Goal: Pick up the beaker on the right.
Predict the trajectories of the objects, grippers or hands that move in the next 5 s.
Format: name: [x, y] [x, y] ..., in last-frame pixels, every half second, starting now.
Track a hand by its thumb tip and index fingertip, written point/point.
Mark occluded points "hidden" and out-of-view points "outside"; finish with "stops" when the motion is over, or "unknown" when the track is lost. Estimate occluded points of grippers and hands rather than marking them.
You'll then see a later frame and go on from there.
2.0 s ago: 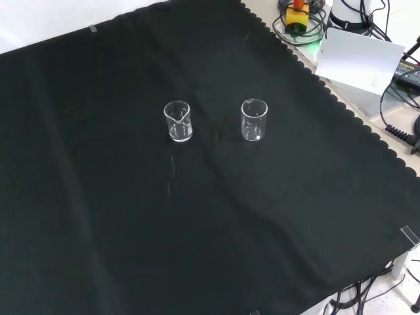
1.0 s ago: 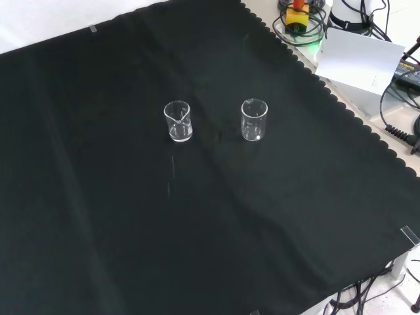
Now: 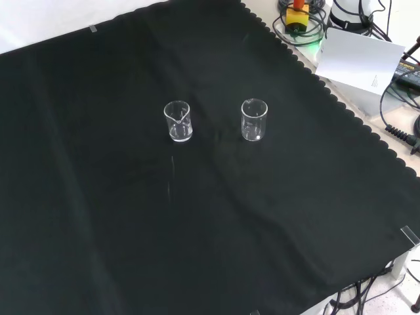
white and black robot hand: outside outside [191, 50]/[150, 47] [192, 54]/[149, 49] [195, 62]/[149, 56] [200, 77]/[154, 74] [203, 84]/[154, 82] [200, 92]/[152, 91] [197, 100]/[149, 100] [198, 105]/[151, 107] [199, 109]/[153, 113]

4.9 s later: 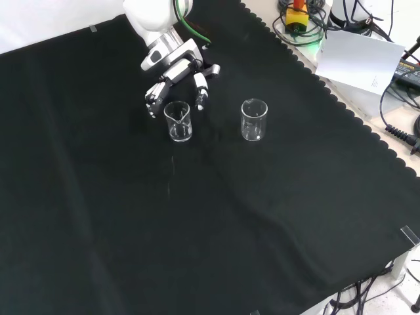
white and black robot hand: [199, 108]/[153, 113] [198, 112]/[152, 116] [197, 114]/[152, 118] [196, 116]/[154, 119] [196, 117]/[157, 121] [196, 118]/[159, 122] [197, 120]/[161, 124] [198, 122]/[160, 127] [199, 123]/[162, 129] [199, 124]/[166, 130] [199, 120]/[166, 124]

